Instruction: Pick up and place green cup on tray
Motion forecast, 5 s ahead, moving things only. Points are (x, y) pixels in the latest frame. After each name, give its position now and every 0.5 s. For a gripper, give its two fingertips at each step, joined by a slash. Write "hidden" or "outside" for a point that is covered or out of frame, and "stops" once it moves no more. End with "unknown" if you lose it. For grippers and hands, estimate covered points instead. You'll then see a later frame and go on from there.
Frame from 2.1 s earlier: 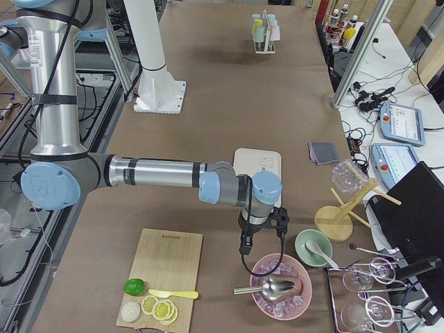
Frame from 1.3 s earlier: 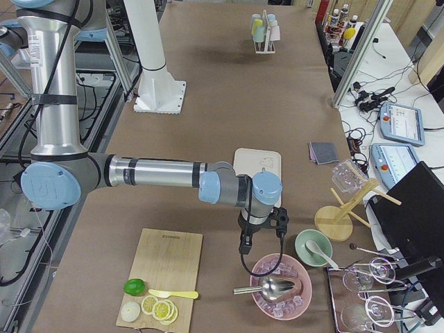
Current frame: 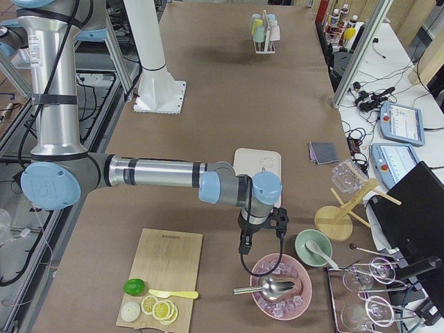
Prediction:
robot's left gripper: outside/(251, 1) outside/(251, 1) outside outside outside/(252, 2) outside/(252, 1) outside/(254, 6) (264, 3)/(253, 13) (261, 11)/(249, 19) (266, 14)/(253, 18) (265, 24)/(254, 25)
robot's right gripper: (244, 226)/(242, 250) (243, 226)/(240, 250) (243, 224)/(240, 248) (245, 221)/(243, 244) (251, 214)/(248, 237) (258, 204)/(253, 224) (256, 202)/(251, 221) (254, 201)/(249, 220) (251, 208)/(247, 227) (252, 205)/(249, 223) (252, 203)/(249, 219)

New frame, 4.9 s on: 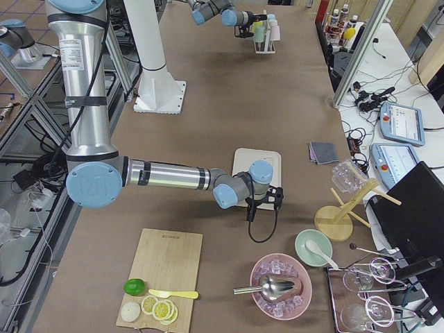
cream rectangular tray: (256, 178) (257, 178) (258, 178) (256, 169) (251, 148) (246, 125) (240, 102) stops
robot's left gripper: (266, 21)/(254, 23) (264, 30)/(254, 28) (264, 33)/(254, 28) (262, 39)/(253, 33) (262, 40)/(253, 35) stops
robot's right gripper: (252, 203)/(250, 219) (251, 206)/(250, 216) (252, 208)/(252, 211) (253, 199)/(253, 201) (253, 164)/(253, 165) (246, 131)/(246, 132) (239, 118)/(239, 118) (237, 114)/(237, 115) (244, 121)/(244, 125) (252, 119)/(250, 132) (260, 150)/(260, 165)

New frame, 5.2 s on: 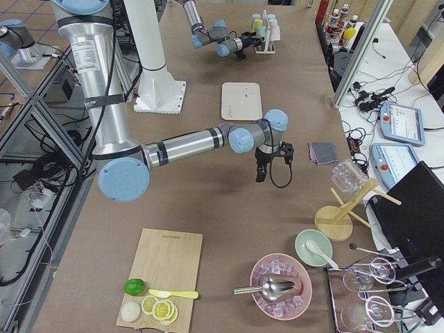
green cup: (260, 34) (260, 34) (259, 34) (259, 33) (258, 28) (258, 22) (259, 18) (262, 20) (264, 24) (263, 28) (261, 34)
robot's left gripper: (263, 41)/(256, 36) (263, 40)/(256, 35) (262, 39)/(255, 34) (262, 39)/(256, 35) (262, 37)/(256, 33) (260, 28)/(254, 24) (261, 23)/(255, 20) (266, 26)/(260, 24) (267, 28)/(262, 29) (266, 31)/(261, 34) (265, 37)/(259, 42)
robot's right gripper: (258, 164)/(258, 181) (249, 207)/(249, 228) (247, 224)/(246, 249) (245, 219)/(244, 244) (243, 217)/(242, 241) (244, 217)/(242, 241) (243, 217)/(242, 241) (239, 221)/(239, 245) (237, 222)/(237, 246) (238, 221)/(239, 245) (240, 220)/(241, 244)

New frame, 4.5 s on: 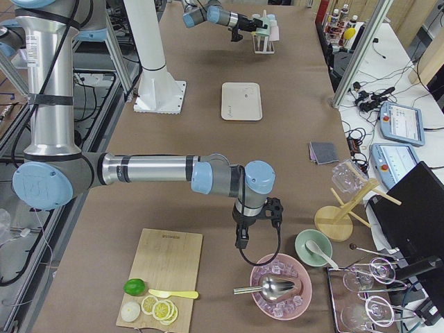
green cup: (263, 27) (261, 34) (259, 40) (254, 45) (251, 56) (249, 70) (248, 82) (247, 84) (247, 86) (246, 88) (245, 89)
robot's left gripper: (267, 30)/(261, 33) (265, 37)/(259, 41) (263, 40)/(257, 46) (260, 44)/(253, 52) (257, 58)/(248, 66) (253, 75)/(243, 81) (254, 87)/(243, 91) (252, 88)/(242, 90) (252, 91)/(241, 92) (250, 95)/(240, 96) (250, 95)/(240, 97)

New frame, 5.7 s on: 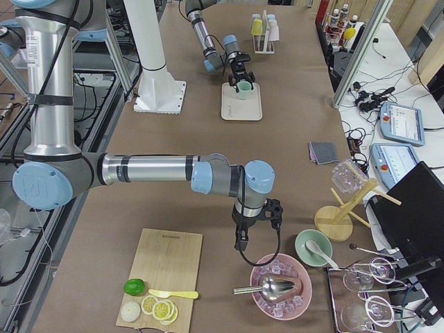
robot's left gripper: (252, 92)/(238, 95) (251, 89)/(237, 91) (256, 82)/(242, 87) (270, 66)/(258, 75) (278, 53)/(267, 64) (281, 42)/(271, 54) (282, 24)/(274, 33) (271, 5)/(267, 11) outside/(252, 3) outside outside

